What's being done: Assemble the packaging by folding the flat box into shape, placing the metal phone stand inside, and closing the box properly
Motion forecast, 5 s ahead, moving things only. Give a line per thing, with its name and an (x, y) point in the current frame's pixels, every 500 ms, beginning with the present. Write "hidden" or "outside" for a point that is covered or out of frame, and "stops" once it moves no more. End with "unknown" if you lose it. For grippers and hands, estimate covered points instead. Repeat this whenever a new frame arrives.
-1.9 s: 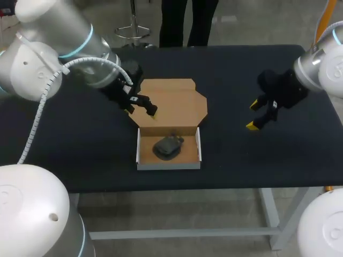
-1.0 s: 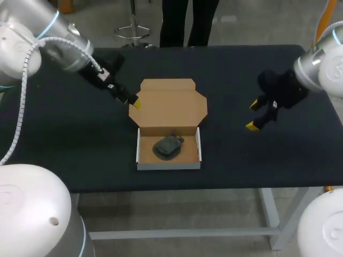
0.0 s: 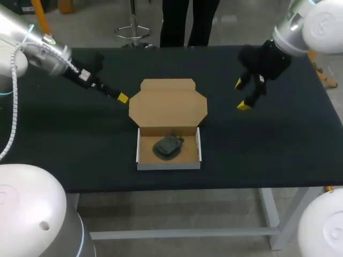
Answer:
robot's left gripper: (119, 97) (122, 99) (130, 101) (135, 104) (141, 105) (143, 104) (145, 104) stops
robot's right gripper: (241, 95) (235, 89) (232, 86) (227, 82) (225, 82) (225, 82) (224, 82) (223, 83) stops

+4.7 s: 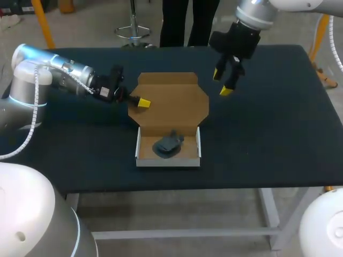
white cardboard box: (168, 119) (168, 118) (168, 118) (168, 119) (168, 120) (168, 122) (168, 125) stops
robot's right gripper: (221, 84) (220, 83) (220, 82) (220, 82) (220, 82) (219, 82) (218, 81) (218, 81) (218, 80) (216, 77) (204, 66)

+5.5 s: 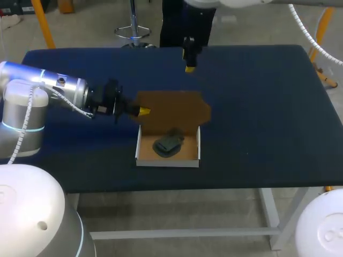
robot's right gripper: (189, 61) (178, 67) (172, 79) (169, 86) (171, 91) (170, 95) (169, 97) (167, 99) (166, 98) (169, 87) (179, 75)

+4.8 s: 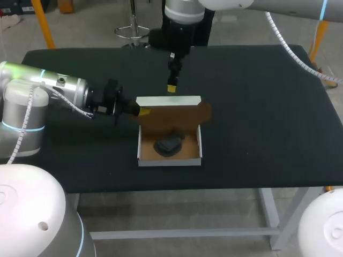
white cardboard box: (169, 130) (169, 130) (170, 131) (170, 133) (170, 138) (170, 139) (169, 141) (169, 144) stops
robot's left gripper: (146, 109) (146, 109) (146, 110) (147, 111) (146, 117) (146, 120) (145, 120) (144, 125) (144, 127) stops
robot's right gripper: (174, 81) (178, 76) (181, 75) (188, 75) (194, 78) (196, 83) (197, 86) (200, 91) (201, 96) (199, 100) (199, 114)

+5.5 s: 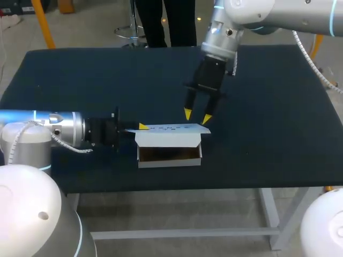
robot's left gripper: (144, 130) (144, 130) (144, 131) (141, 131) (127, 132) (106, 126) (97, 118) (108, 115) (113, 106) (124, 105) (124, 105)
robot's right gripper: (198, 119) (199, 122) (198, 124) (198, 126) (198, 126) (198, 127) (199, 127) (199, 129) (199, 129) stops

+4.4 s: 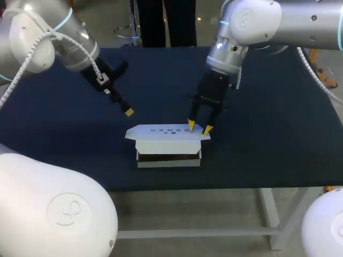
robot's left gripper: (122, 104) (124, 105) (131, 110) (132, 111) (138, 124) (137, 133) (138, 139) stops
robot's right gripper: (200, 130) (201, 131) (201, 133) (201, 133) (202, 133) (202, 134) (201, 136) (201, 138) (202, 140) stops

